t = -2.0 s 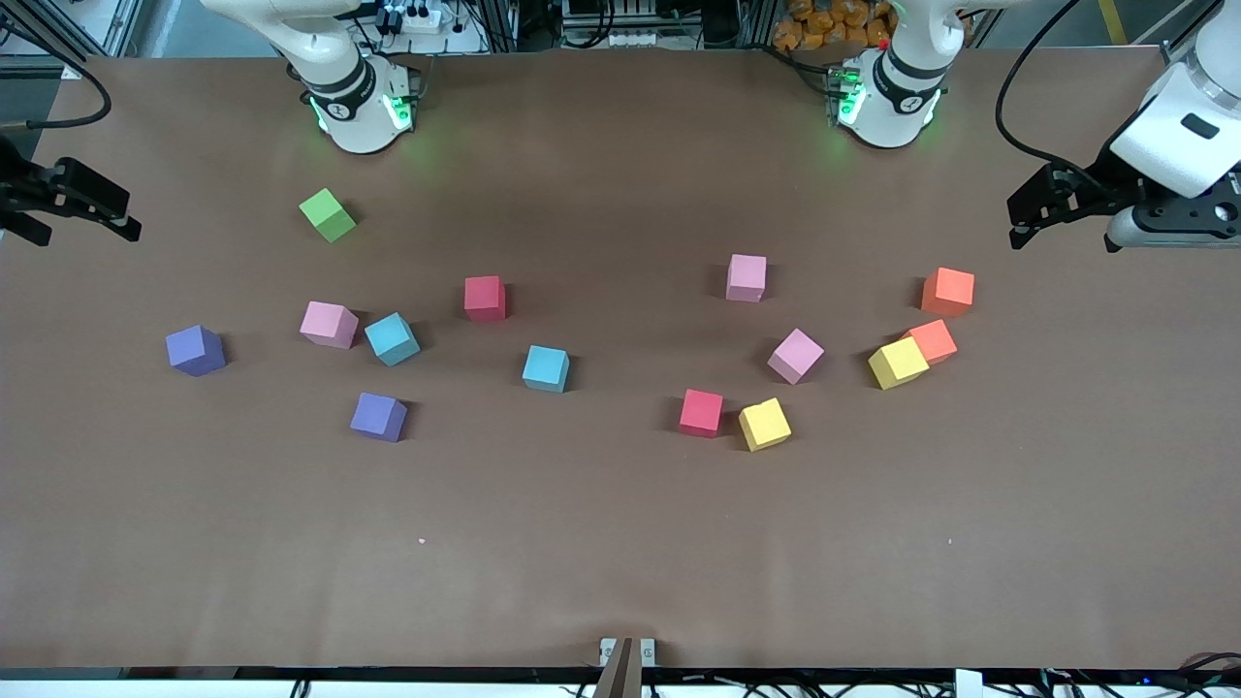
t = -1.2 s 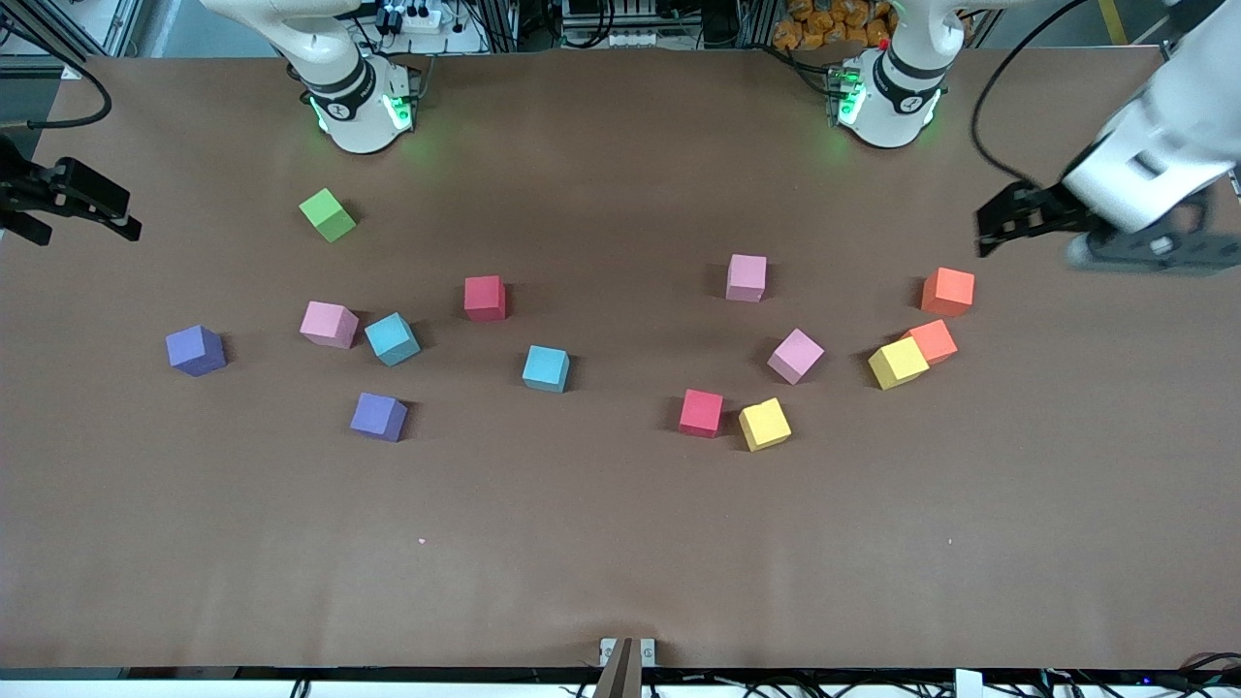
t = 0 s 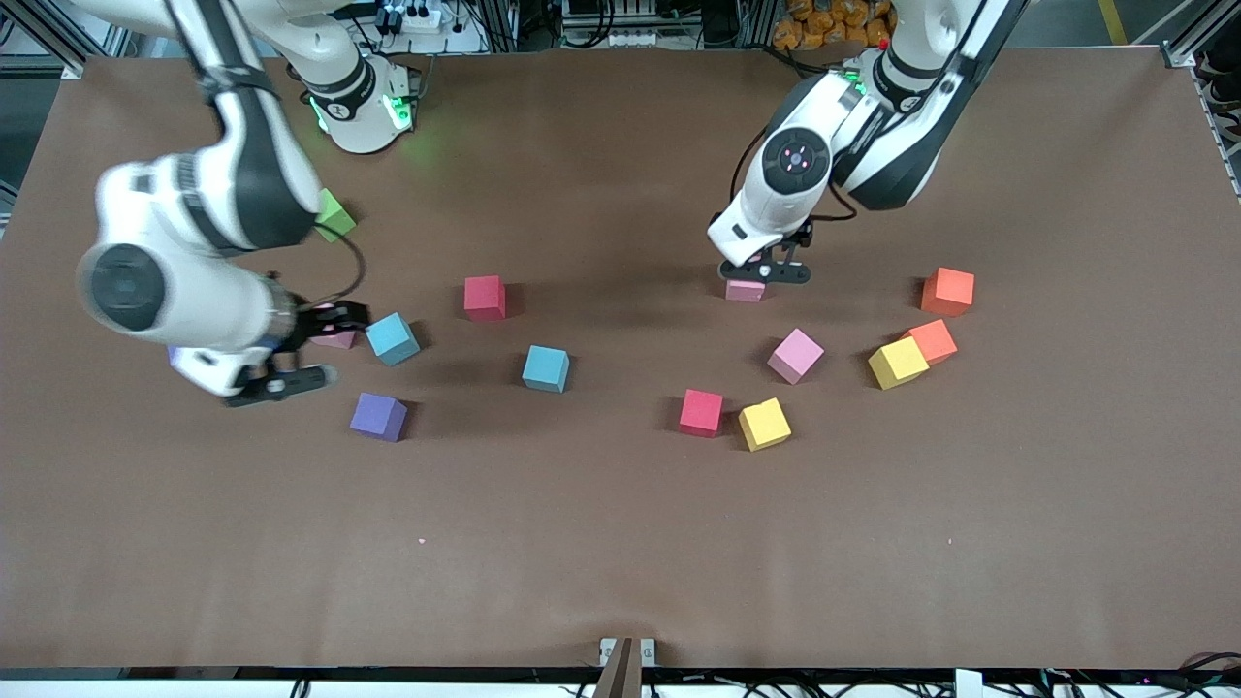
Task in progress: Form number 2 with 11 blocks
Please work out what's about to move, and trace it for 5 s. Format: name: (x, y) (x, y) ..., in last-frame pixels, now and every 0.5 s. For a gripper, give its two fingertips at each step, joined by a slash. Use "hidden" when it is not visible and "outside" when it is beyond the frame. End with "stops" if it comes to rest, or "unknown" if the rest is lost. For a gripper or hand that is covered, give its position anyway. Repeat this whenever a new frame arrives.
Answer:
pink cube: (747, 277) (747, 277) (747, 277) hidden hidden hidden hidden hidden hidden (617, 198) (619, 207)
red cube: (485, 297) (485, 297) (485, 297) (485, 298) (485, 300) (486, 302) (487, 304) (474, 304) (457, 304) (440, 304) (436, 302)
robot's left gripper: (727, 242)/(781, 246) (719, 255)/(769, 257) (739, 272)/(788, 273) (732, 279)/(782, 278) (729, 277)/(779, 275) (725, 278)/(773, 274) (728, 278)/(757, 274) (680, 244)/(708, 240) (617, 200)/(645, 200) (601, 190)/(627, 191) (603, 202)/(630, 202)
robot's right gripper: (302, 340)/(362, 325) (370, 325)/(424, 306) (404, 310)/(456, 296) (439, 298)/(489, 289) (445, 298)/(494, 291) (457, 299)/(505, 293) (461, 304)/(508, 299) (473, 302)/(509, 298) (460, 296)/(491, 293) (423, 304)/(454, 297) (419, 305)/(450, 297)

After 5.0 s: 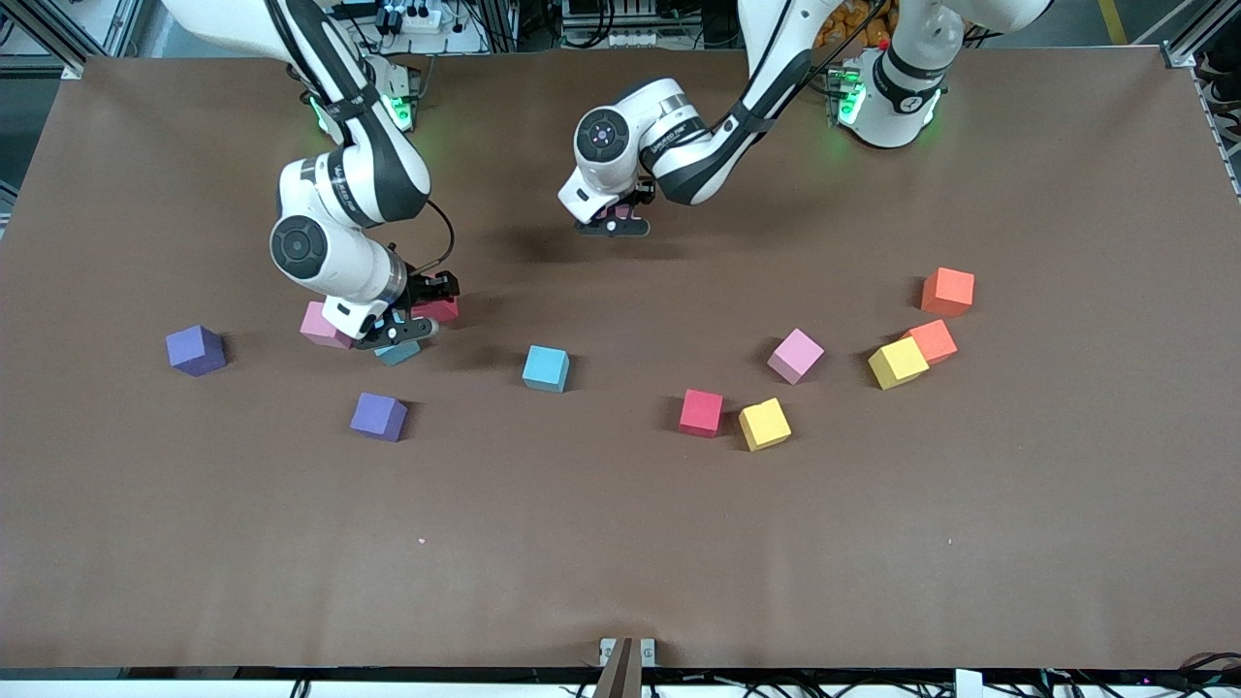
red cube: (436, 302) (437, 302) (448, 301) hidden (564, 215) (568, 213) (574, 212) (579, 211) stops
pink cube: (795, 355) (795, 355) (795, 355) (795, 355) (795, 355) (795, 355) (795, 355) (795, 355) (791, 354) (768, 346) (739, 316)
robot's left gripper: (603, 202)/(630, 202) (591, 209)/(634, 209) (626, 246)/(680, 238) (718, 328)/(767, 305) (788, 370)/(829, 338) (796, 375)/(835, 341) (793, 373)/(831, 340) (787, 372)/(826, 340) (781, 373)/(816, 344) (770, 366)/(789, 343) (732, 329)/(743, 301)
robot's right gripper: (419, 305)/(450, 297) (420, 305)/(450, 297) (438, 298)/(468, 286) (513, 257)/(537, 236) (550, 225)/(566, 200) (565, 225)/(574, 199) (572, 224)/(577, 198) (577, 223)/(582, 197) stops

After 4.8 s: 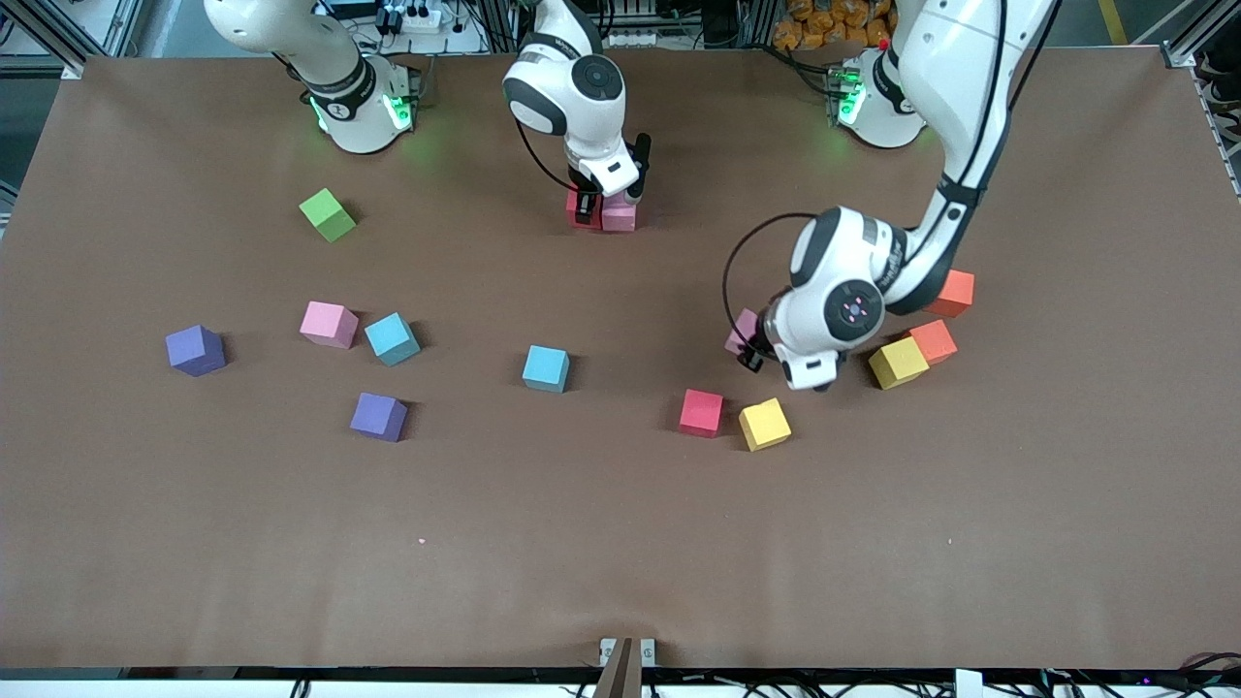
pink cube: (748, 335) (725, 287) (711, 268) (697, 259) (674, 243) (660, 226) (654, 216) stops
robot's left gripper: (744, 349)/(759, 324) (723, 301)/(731, 273) (712, 278)/(712, 249) (703, 274)/(701, 246) (673, 257)/(674, 230) (660, 239)/(663, 212) (654, 229)/(656, 203) stops
robot's right gripper: (585, 221)/(590, 195) (587, 219)/(592, 193) (588, 221)/(595, 181) (577, 214)/(588, 173) (492, 287)/(526, 245) (436, 357)/(492, 339) (497, 363)/(551, 366) (524, 362)/(574, 367) stops

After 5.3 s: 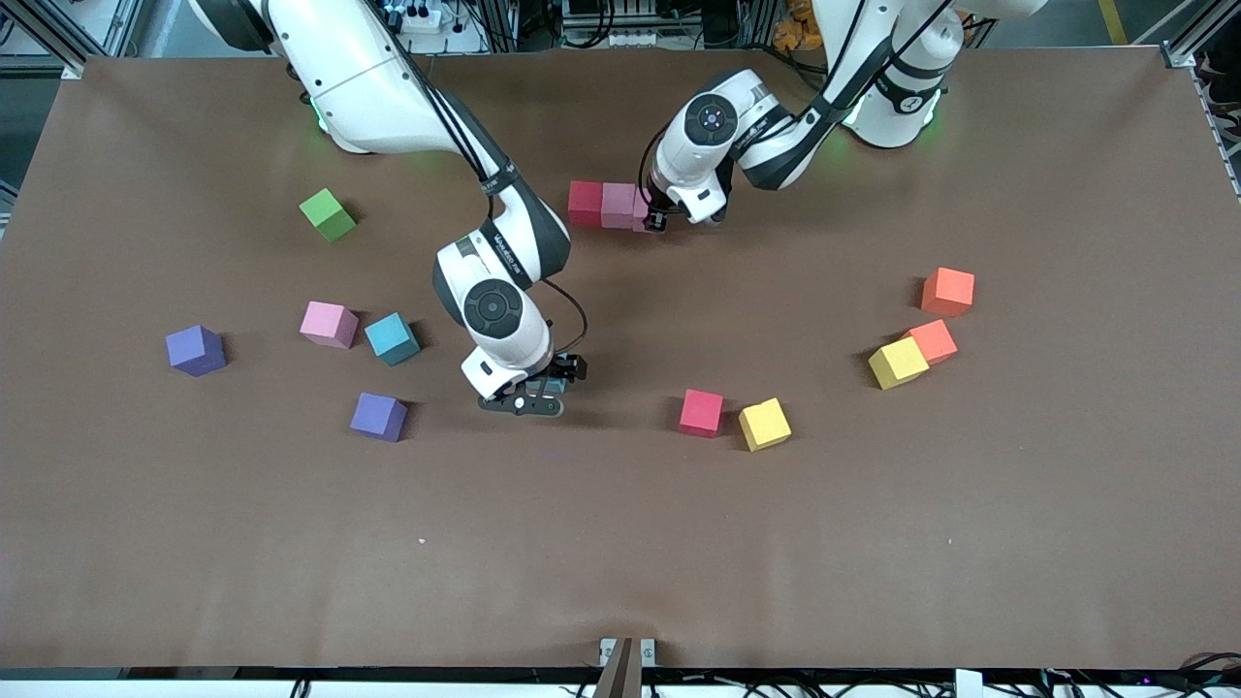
light blue cube: (545, 378) (545, 378) (545, 378) (545, 378) (547, 376) (578, 346) (625, 283) (646, 247) (646, 242) stops
robot's left gripper: (648, 223)/(652, 198) (648, 223)/(652, 197) (641, 233)/(646, 189) (642, 203)/(653, 157) (684, 238)/(725, 203) (726, 318)/(784, 312) (765, 365)/(822, 371) (752, 388)/(809, 393) (703, 405)/(759, 414) (677, 412)/(731, 423) (675, 413)/(726, 424)
robot's right gripper: (521, 374)/(570, 378) (521, 377)/(570, 380) (520, 376)/(569, 380) (520, 373)/(569, 378) (532, 373)/(563, 376) (559, 344)/(592, 346) (612, 283)/(645, 285) (622, 251)/(653, 252) (629, 249)/(658, 249) stops

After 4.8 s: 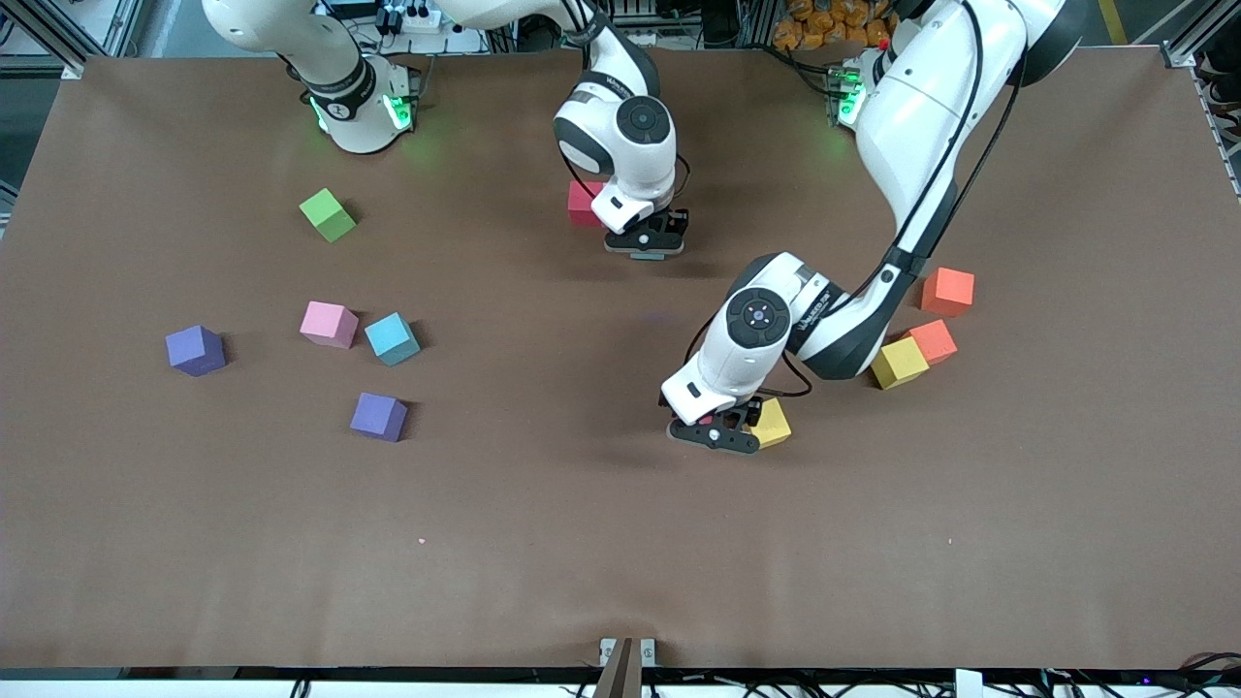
red cube: (700, 413) (700, 413) (702, 412) (708, 405) (715, 379) (719, 366) hidden hidden hidden hidden (655, 268)
robot's left gripper: (676, 413)/(728, 424) (672, 411)/(724, 422) (671, 406)/(718, 415) (685, 404)/(717, 408) (686, 374)/(721, 373) (698, 345)/(732, 340) (703, 319)/(735, 313) (680, 299)/(710, 292) (652, 277)/(681, 269) (632, 261)/(662, 257) (637, 267)/(667, 265)
robot's right gripper: (634, 242)/(662, 243) (634, 242)/(662, 243) (635, 242)/(664, 243) (634, 240)/(667, 241) (629, 237)/(676, 238) (612, 231)/(662, 235) (518, 272)/(570, 275) (420, 324)/(472, 316) (377, 345)/(426, 324) (366, 355)/(411, 329) (369, 351)/(413, 325)

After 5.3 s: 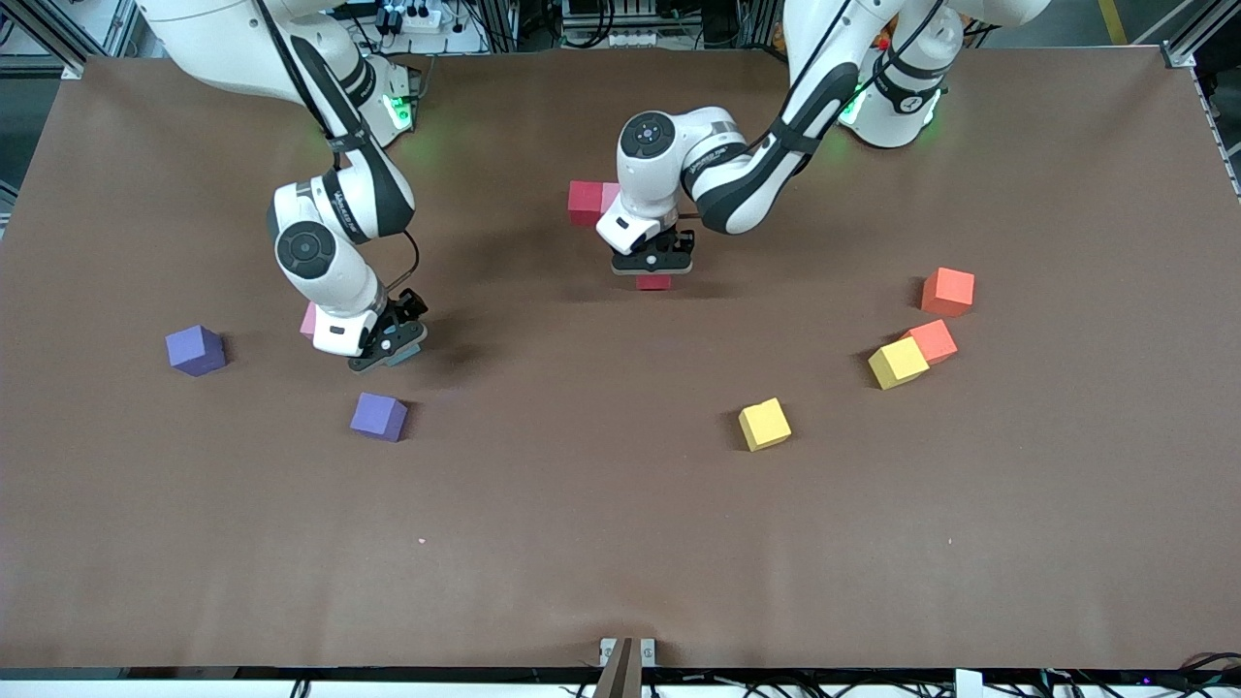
light blue cube: (399, 339) (400, 339) (403, 340) (411, 341) (420, 341) (435, 337) (502, 311) (557, 277) (588, 272) (604, 258) (607, 256)
robot's left gripper: (637, 266)/(667, 265) (634, 264)/(663, 264) (631, 261)/(660, 261) (630, 255)/(658, 256) (623, 254)/(669, 255) (629, 271)/(680, 269) (660, 313)/(715, 299) (725, 373)/(778, 351) (773, 426)/(822, 400) (788, 452)/(837, 427) (776, 443)/(826, 422)
robot's right gripper: (370, 350)/(414, 324) (371, 352)/(415, 326) (381, 349)/(410, 332) (396, 349)/(423, 331) (399, 349)/(427, 331) (414, 348)/(441, 328) (489, 321)/(509, 296) (551, 284)/(561, 256) (586, 287)/(590, 260) (602, 270)/(603, 243) (604, 271)/(606, 244)

